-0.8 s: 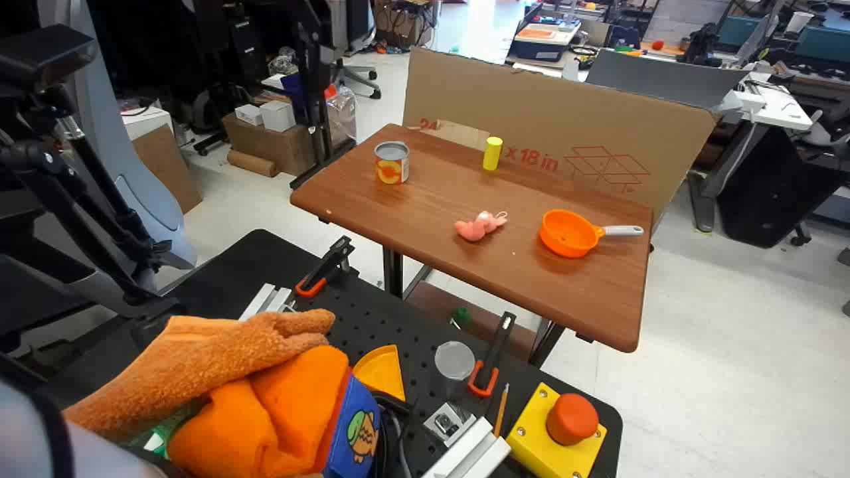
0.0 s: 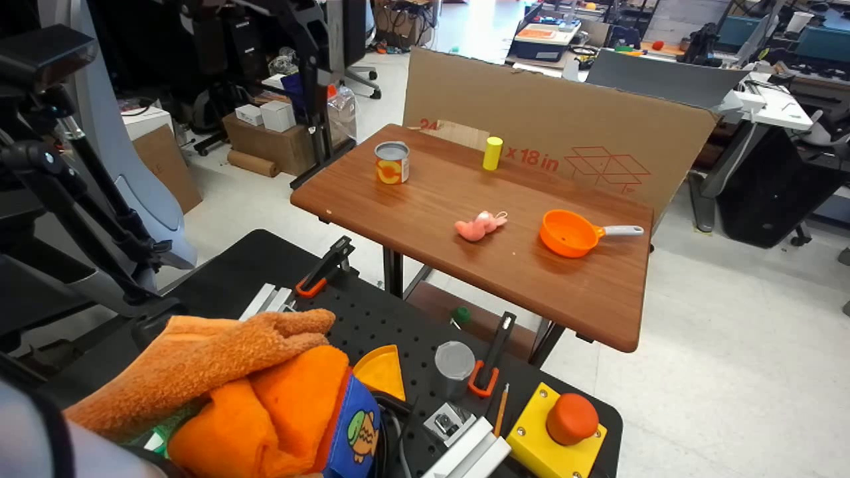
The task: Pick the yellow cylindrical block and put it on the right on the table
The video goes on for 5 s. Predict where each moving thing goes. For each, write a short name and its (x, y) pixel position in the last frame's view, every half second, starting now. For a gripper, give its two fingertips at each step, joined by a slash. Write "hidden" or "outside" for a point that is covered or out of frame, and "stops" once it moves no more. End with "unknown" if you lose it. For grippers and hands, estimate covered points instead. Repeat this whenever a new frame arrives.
gripper: (316, 108)/(222, 71) (348, 73)/(264, 38) (414, 28)/outside (487, 33)/(437, 1) (527, 50)/(483, 21) (537, 93)/(497, 64) (531, 120)/(495, 94) (515, 144)/(481, 120) (505, 152)/(474, 129) (496, 150)/(478, 137) (492, 151)/(477, 141)

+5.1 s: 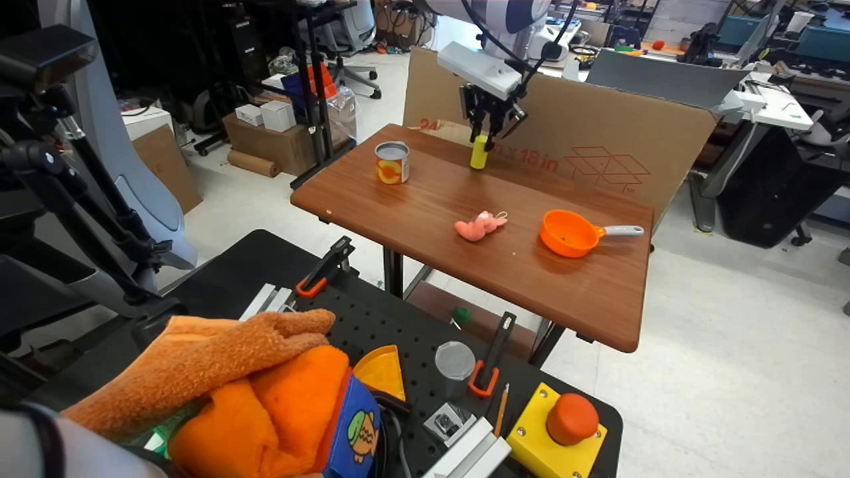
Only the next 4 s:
yellow cylindrical block: (479, 151) (524, 108) (656, 102) (680, 133) (639, 149) (618, 169) (605, 187) stops
gripper: (489, 150)/(474, 141) (533, 103)/(514, 94) (673, 100)/(649, 90) (701, 134)/(677, 123) (652, 148)/(633, 134) (632, 173)/(615, 159) (614, 191)/(598, 177) (630, 201)/(597, 180) (583, 110)/(544, 87)

